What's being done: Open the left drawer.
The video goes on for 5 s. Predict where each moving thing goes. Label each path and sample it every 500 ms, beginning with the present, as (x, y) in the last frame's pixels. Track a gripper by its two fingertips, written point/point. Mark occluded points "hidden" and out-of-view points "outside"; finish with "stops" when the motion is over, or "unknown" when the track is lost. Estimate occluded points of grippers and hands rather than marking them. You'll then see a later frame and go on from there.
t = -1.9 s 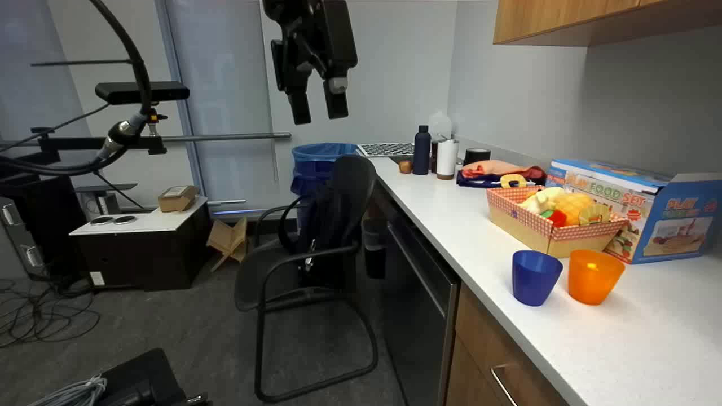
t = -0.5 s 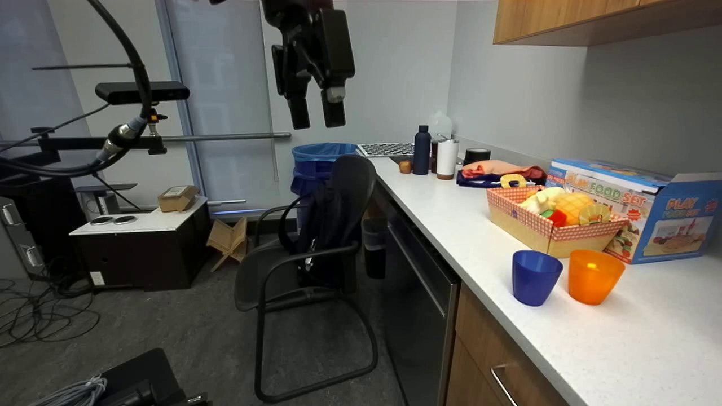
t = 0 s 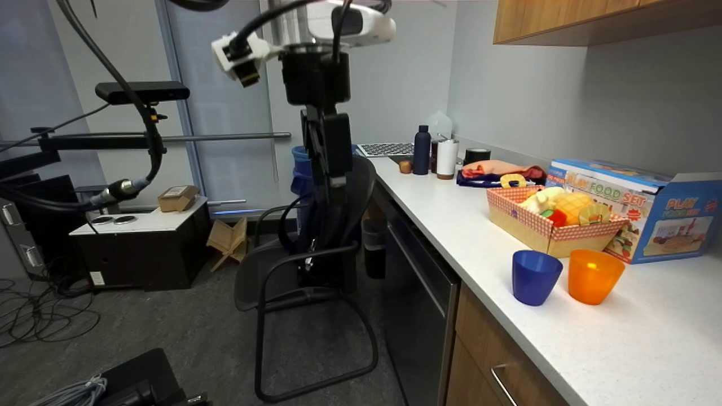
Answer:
black robot gripper: (320, 195)/(338, 205) (336, 254)/(349, 283) (338, 260)/(350, 290) (345, 271)/(357, 301) (391, 314)/(409, 352) (455, 376)/(485, 403) (479, 400)/(516, 405) (480, 401)/(517, 405) (466, 392)/(495, 405) (435, 389)/(452, 405) outside

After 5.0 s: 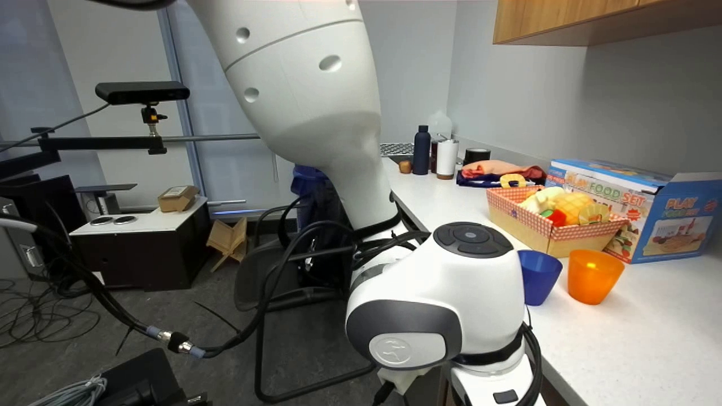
wooden drawer with white interior: (502, 356) (502, 356) (502, 356) (502, 356) (502, 356) (502, 356) (498, 356) (483, 356) (456, 355) (445, 355) (450, 355)
black robot gripper: outside outside outside outside outside outside outside outside (390, 389)/(398, 405) (364, 389)/(372, 405) (376, 388)/(384, 405)

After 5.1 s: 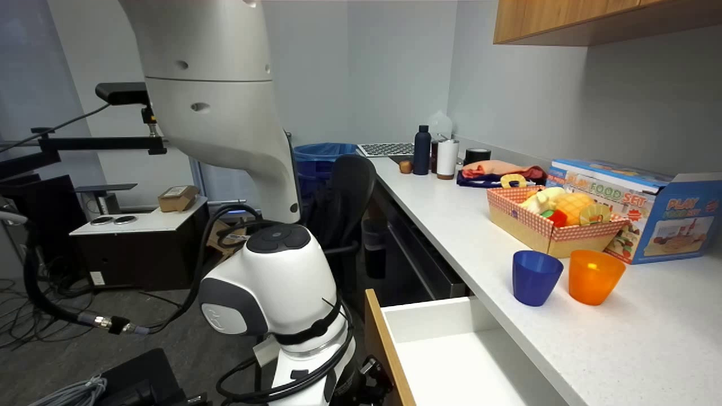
black robot gripper: (378, 388)/(386, 405) (403, 404)/(416, 405) (448, 405)/(467, 405) (455, 405)/(475, 405) (467, 405)/(485, 405) (491, 404)/(509, 405) (480, 398)/(495, 405) (463, 385)/(475, 398) (447, 374)/(457, 387) (441, 371)/(450, 383) outside

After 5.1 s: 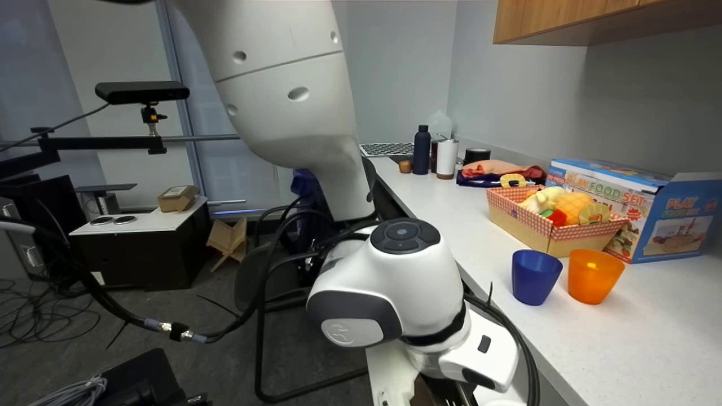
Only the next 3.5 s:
wooden drawer with white interior: (453, 355) (453, 355) (442, 355) (435, 355) (427, 355) stops
black robot gripper: outside outside outside outside outside (397, 391)/(403, 405) (393, 367)/(399, 379) (392, 351)/(397, 362)

